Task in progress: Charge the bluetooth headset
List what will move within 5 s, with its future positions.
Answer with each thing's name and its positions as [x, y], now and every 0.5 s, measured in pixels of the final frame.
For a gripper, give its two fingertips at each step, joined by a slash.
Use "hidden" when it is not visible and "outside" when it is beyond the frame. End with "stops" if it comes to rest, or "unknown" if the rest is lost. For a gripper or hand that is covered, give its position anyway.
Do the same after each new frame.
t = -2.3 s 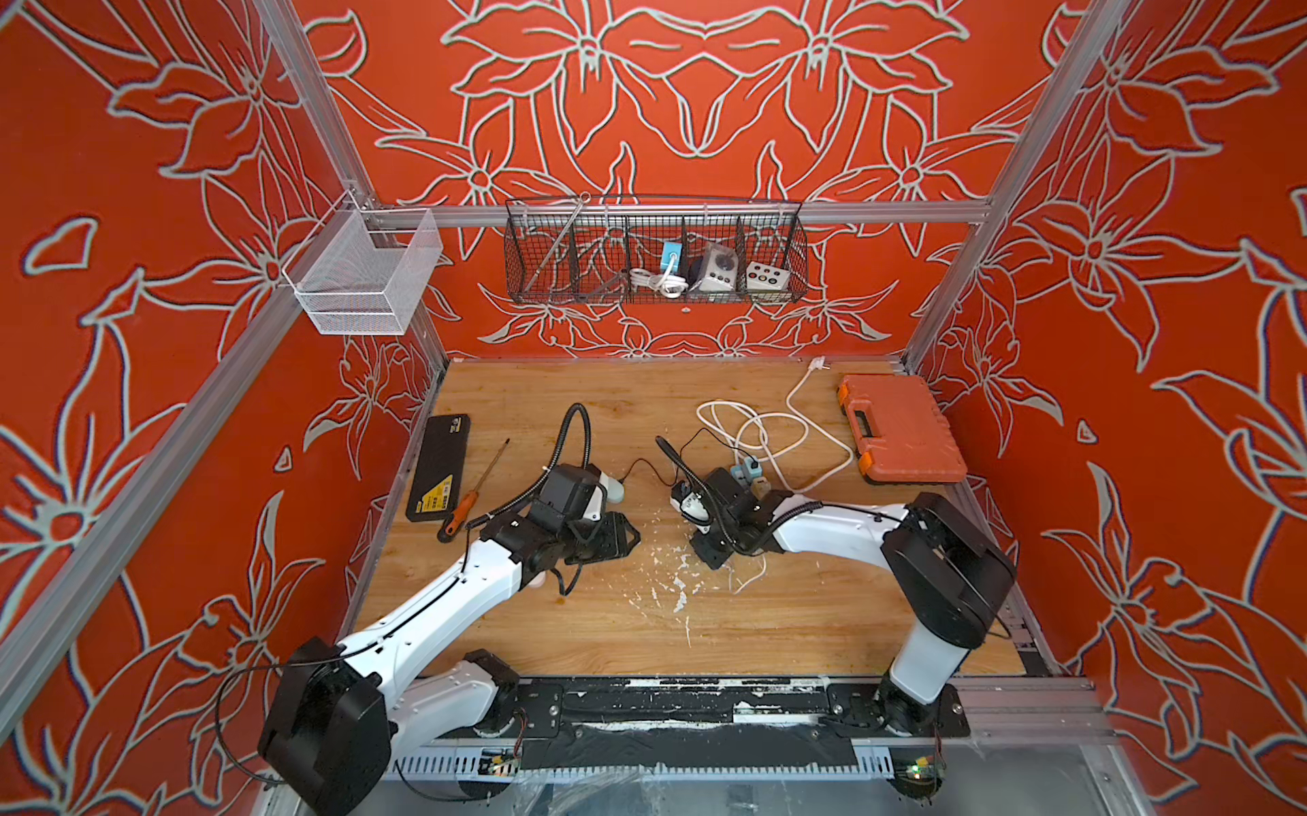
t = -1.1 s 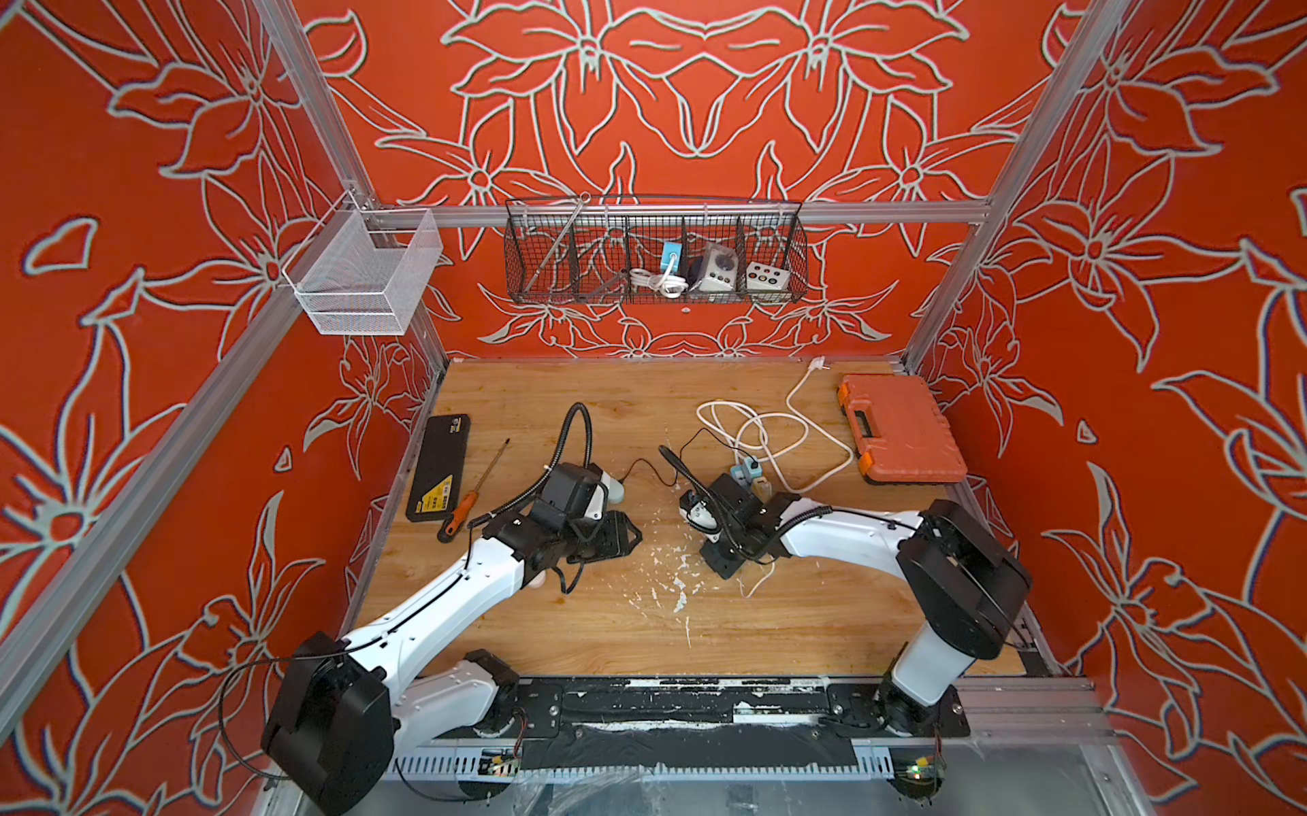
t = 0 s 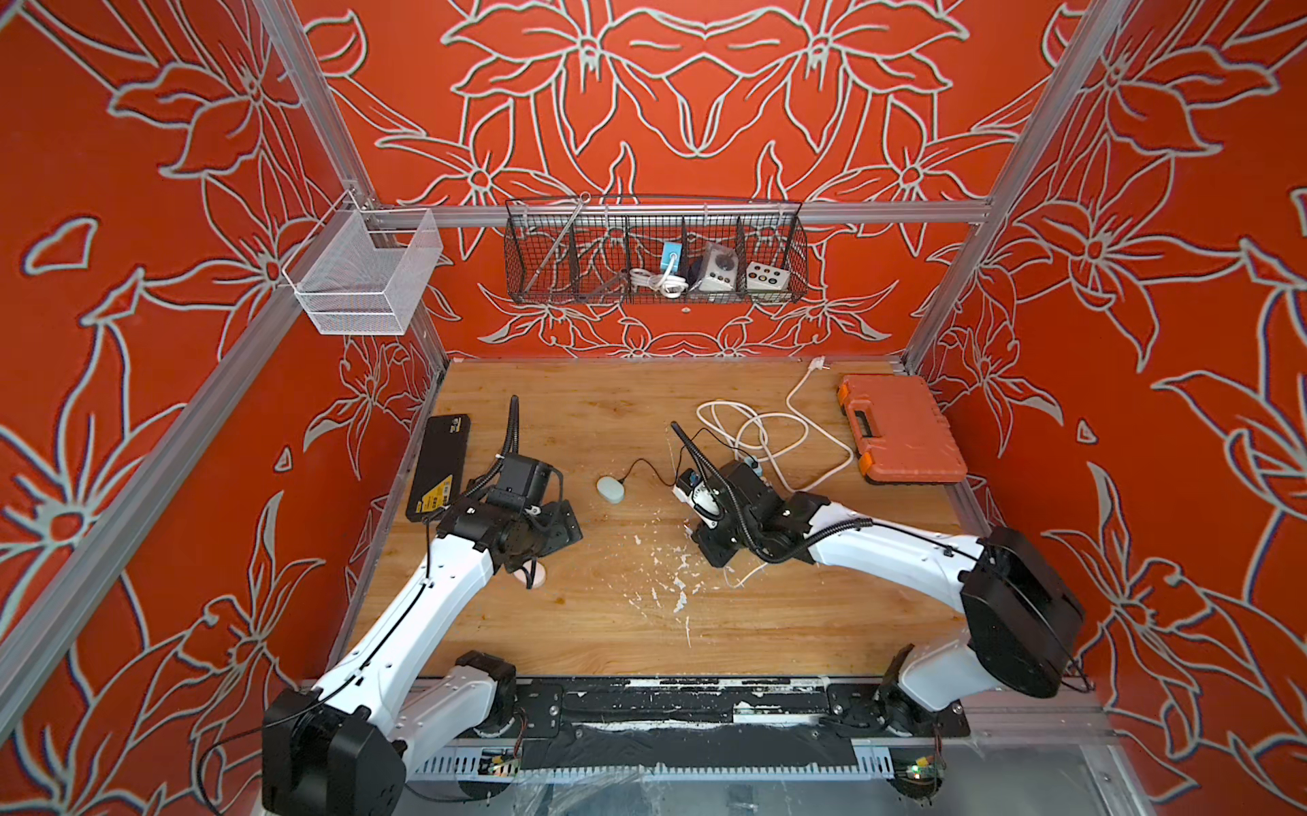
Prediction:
pink earbud case: [531, 575] [531, 575] hidden hidden hidden [576, 545] [576, 545] [576, 545] [578, 545] [579, 546] [595, 541]
left gripper: [560, 551]/[580, 537] [523, 588]/[562, 561] [519, 591]/[557, 566] [555, 562]/[589, 549] [555, 552]/[594, 543] [557, 546]/[594, 543] [558, 545]/[594, 545] [559, 545]/[593, 547] [562, 545]/[595, 549] [563, 546]/[596, 550] [585, 546]/[607, 543]

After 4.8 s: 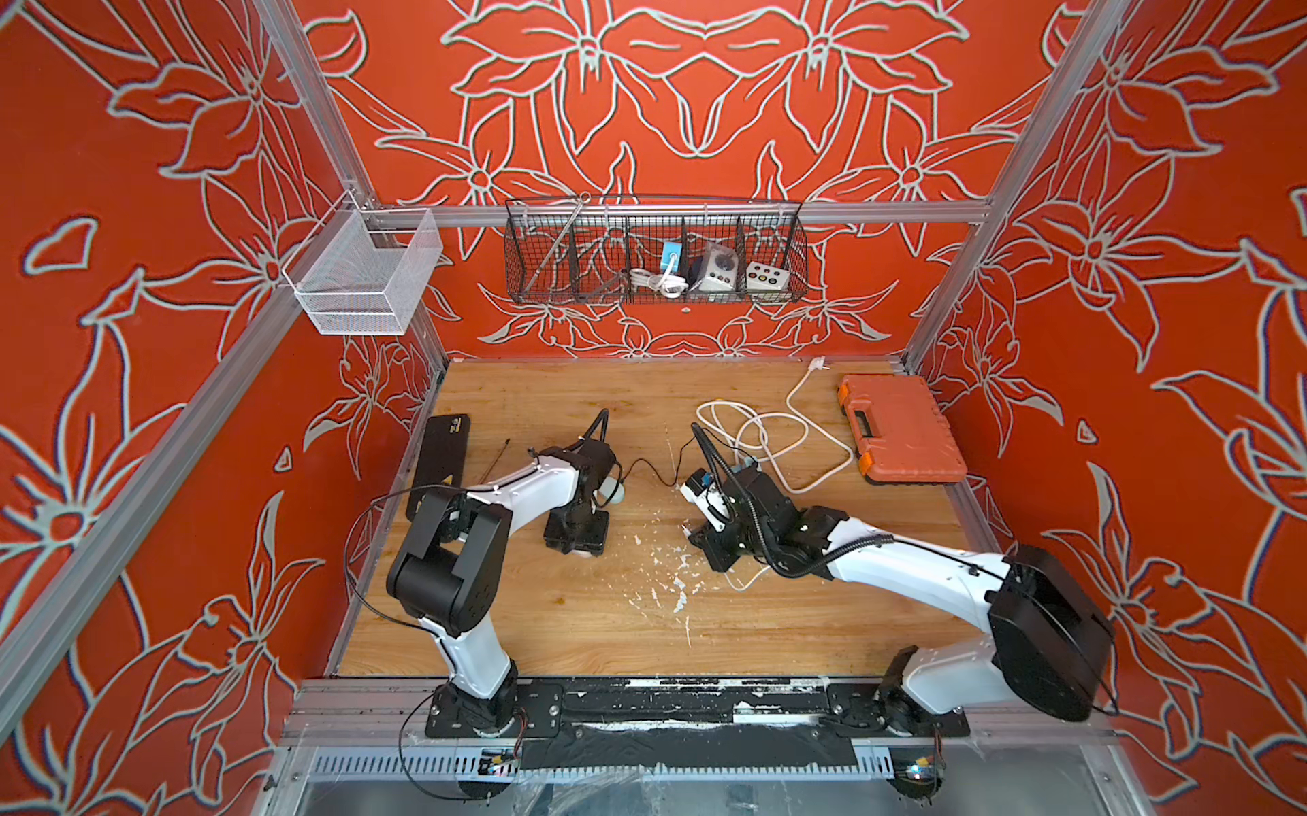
pink earbud case: [580, 547] [613, 535] [640, 531] [643, 551] [643, 555] [643, 558] stops
left gripper: [564, 547]/[596, 551] [609, 546]/[620, 534] [647, 549]/[642, 524] [651, 567]/[651, 541] [651, 573]/[653, 546] [651, 577]/[653, 550] stops
right gripper: [709, 561]/[721, 571] [702, 543]/[710, 550] [696, 531]/[700, 535] [690, 543]/[694, 547] [683, 557]/[687, 563] [679, 563]/[683, 569] [679, 563]/[683, 569] [683, 565]/[687, 571] [681, 570]/[685, 576] stops

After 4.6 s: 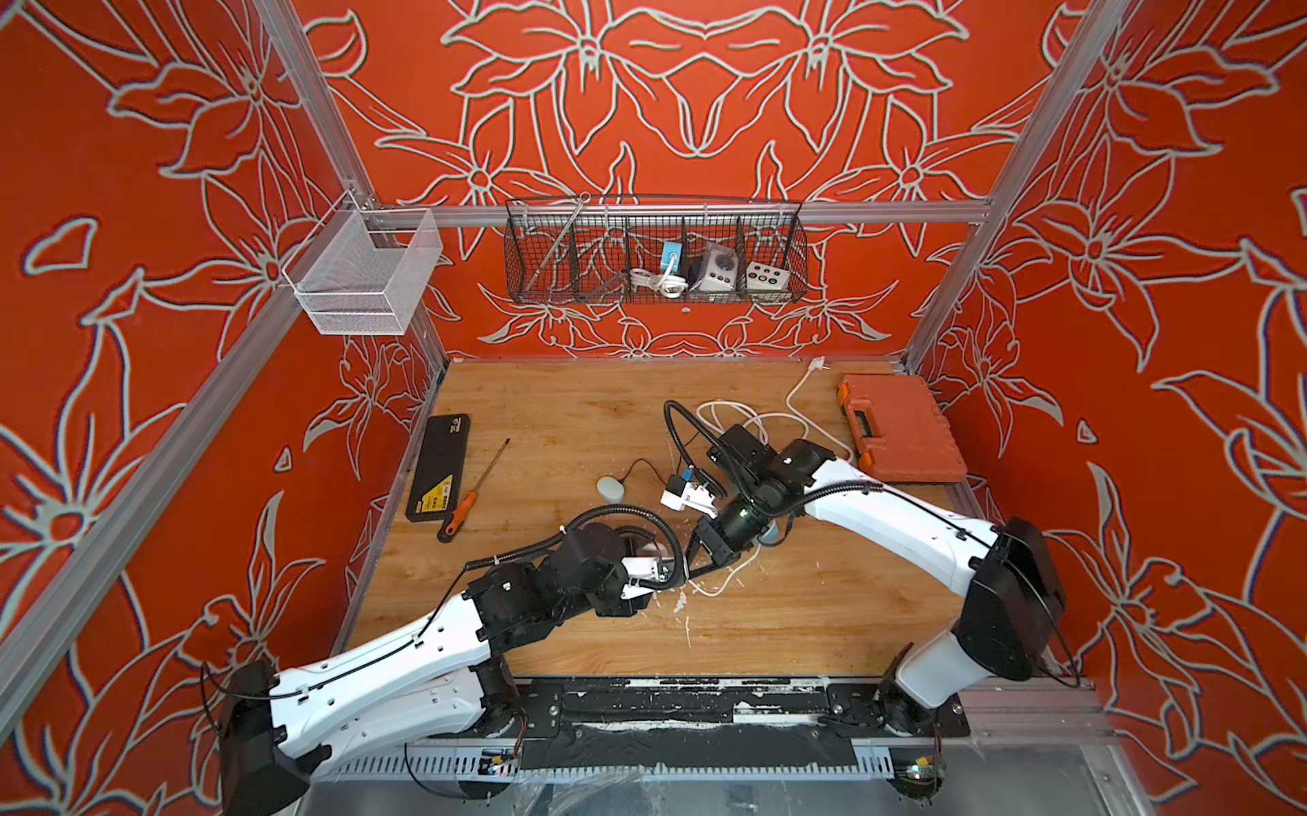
pink earbud case: [641, 565] [644, 568] [645, 571] [646, 569] [653, 558] [661, 547] [667, 537] [668, 525] [668, 522] hidden hidden
left gripper: [649, 583]/[651, 557] [651, 586]/[654, 559] [651, 589]/[655, 563] [653, 590]/[653, 563] [658, 586]/[651, 557] [662, 583]/[650, 551] [659, 580]/[645, 547] [646, 550]/[632, 527] [651, 538]/[660, 514] [659, 534]/[677, 522] [666, 530]/[688, 534]
right gripper: [680, 571]/[684, 577] [680, 576]/[685, 581] [679, 579]/[685, 583] [678, 576]/[684, 580] [678, 566]/[683, 570] [678, 557]/[682, 561] [680, 547]/[684, 551] [691, 537]/[696, 542] [706, 538]/[710, 544] [715, 542]/[719, 548] [723, 547]/[727, 553]

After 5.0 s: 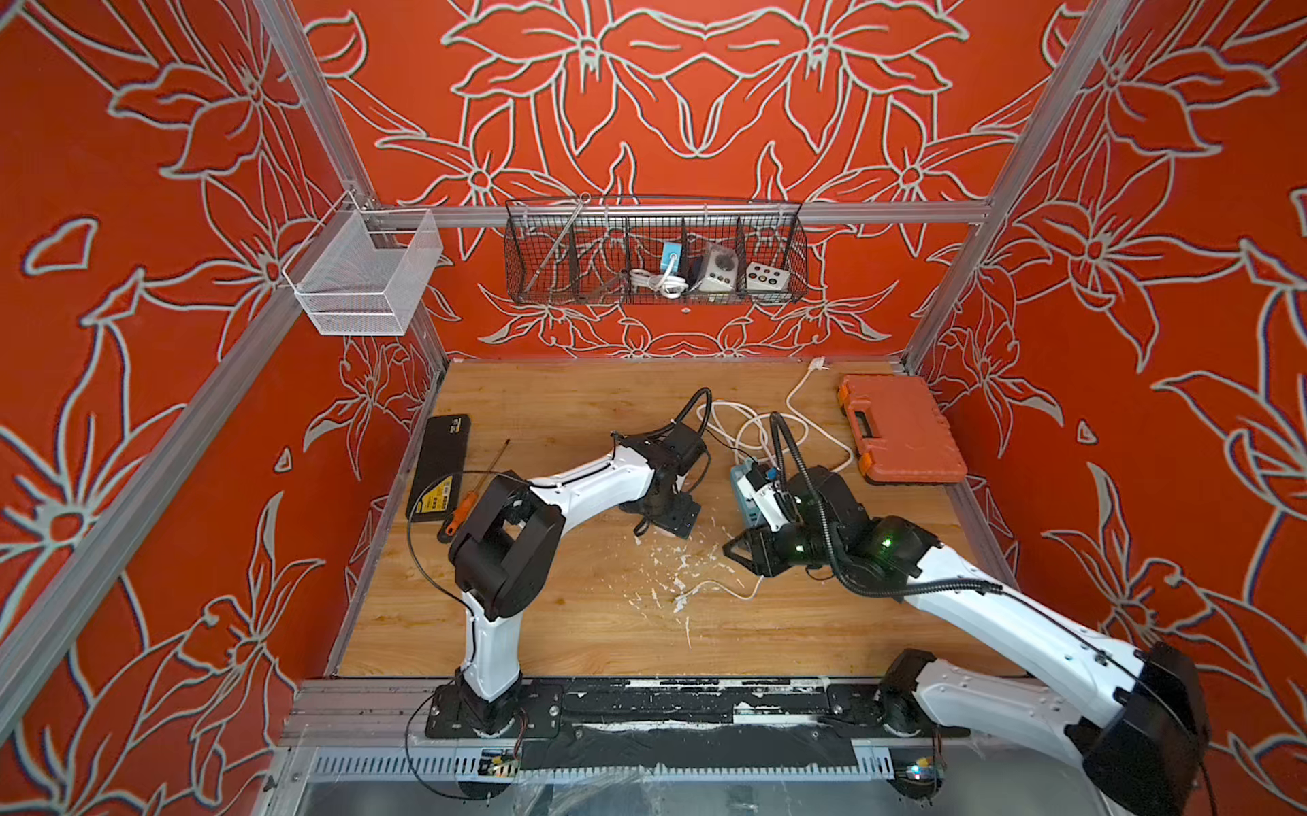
thin white charging cable: [733, 588] [733, 588] [733, 588] [732, 588] [731, 588] [731, 588] [735, 588] [743, 590] [729, 581] [688, 553] [675, 548]
left gripper: [666, 530]/[688, 534] [663, 529]/[685, 534] [641, 518]/[664, 523] [603, 512]/[616, 503] [572, 524]/[586, 504] [560, 532]/[580, 506] [558, 537]/[582, 508] [555, 537]/[580, 508] [555, 532]/[578, 502] [574, 518]/[594, 488] [580, 520]/[600, 489]
right gripper: [723, 547]/[727, 553] [723, 547]/[727, 553] [724, 554]/[730, 562] [725, 572]/[732, 580] [715, 598]/[725, 604] [707, 606]/[719, 614] [696, 604]/[709, 612] [692, 604]/[705, 614] [678, 575]/[694, 588] [619, 528]/[623, 534] [607, 530]/[611, 534]

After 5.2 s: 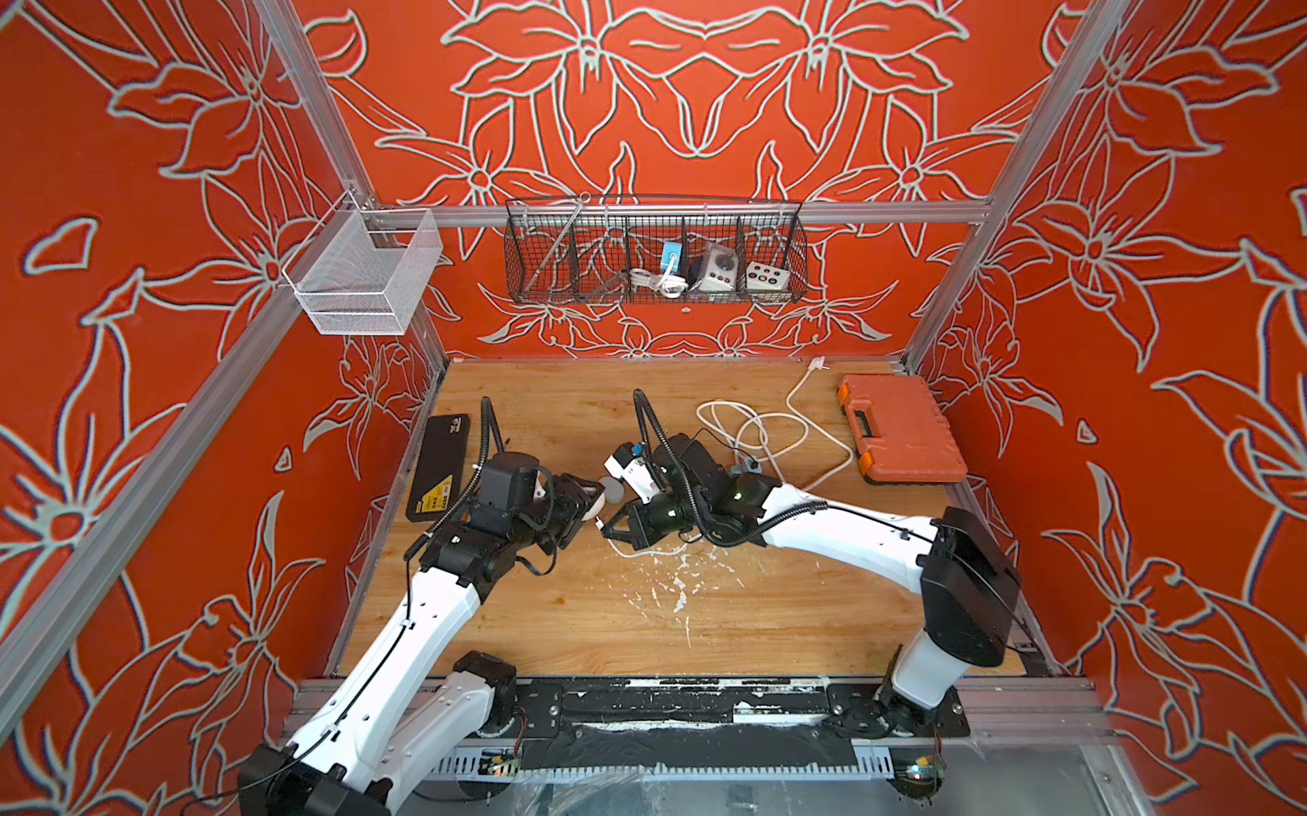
left gripper: [582, 520]/[602, 490] [582, 520]/[602, 490] [582, 520]/[602, 490] [582, 520]/[602, 490] [584, 518]/[606, 487] [588, 515]/[611, 486] [592, 514]/[615, 486] [595, 517]/[620, 487] [598, 521]/[625, 491] stops
right gripper: [602, 530]/[607, 534] [604, 526]/[609, 530] [604, 526]/[609, 530] [604, 526]/[609, 530] [606, 524]/[610, 528] [608, 522]/[612, 526] [611, 522]/[615, 526] [617, 524]/[621, 528] [624, 520]/[628, 524] [633, 508]/[637, 514] [629, 518]/[634, 524]

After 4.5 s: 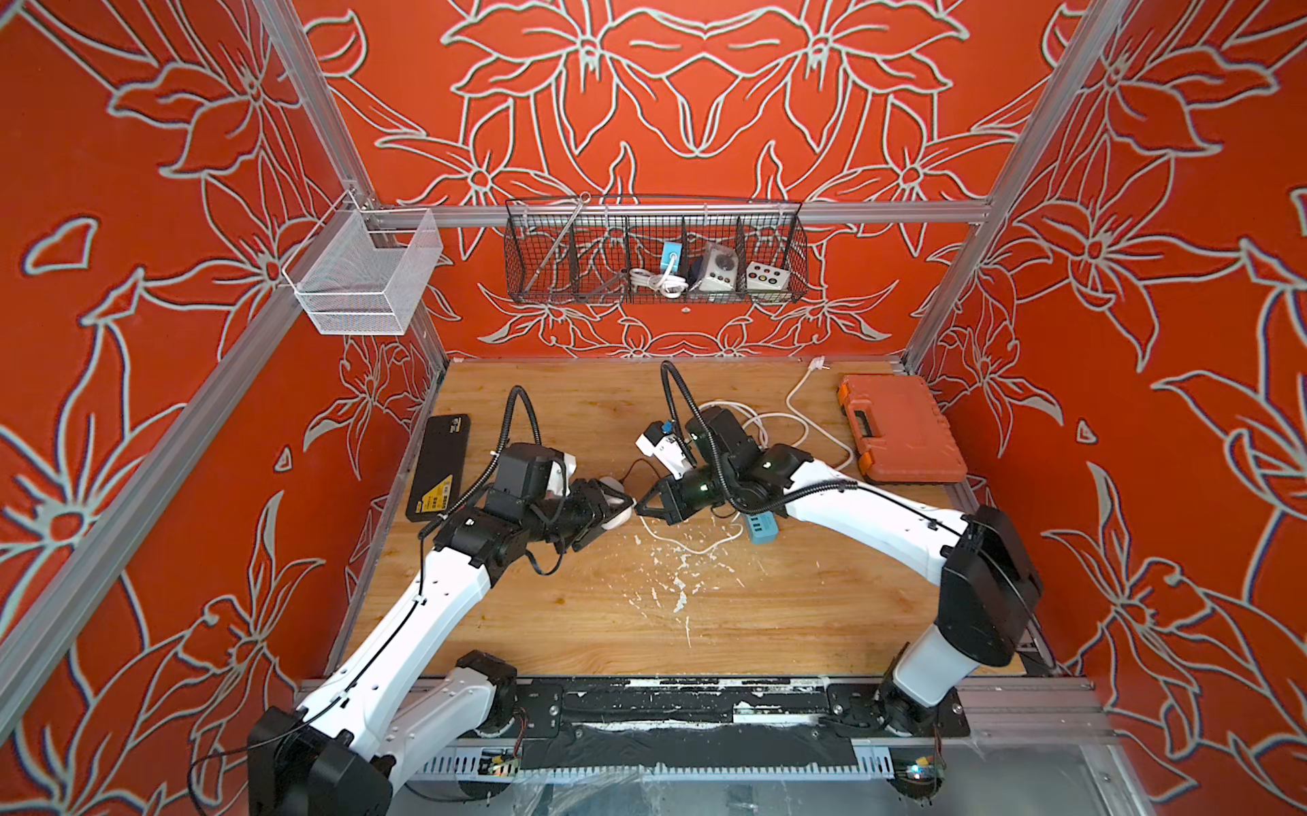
right gripper: [633, 508]/[637, 514] [629, 518]/[634, 524] [626, 528]/[630, 534] [622, 536]/[626, 542] [621, 534]/[625, 541] [620, 534]/[624, 540] [619, 534]/[623, 539] [620, 532]/[624, 538] stops

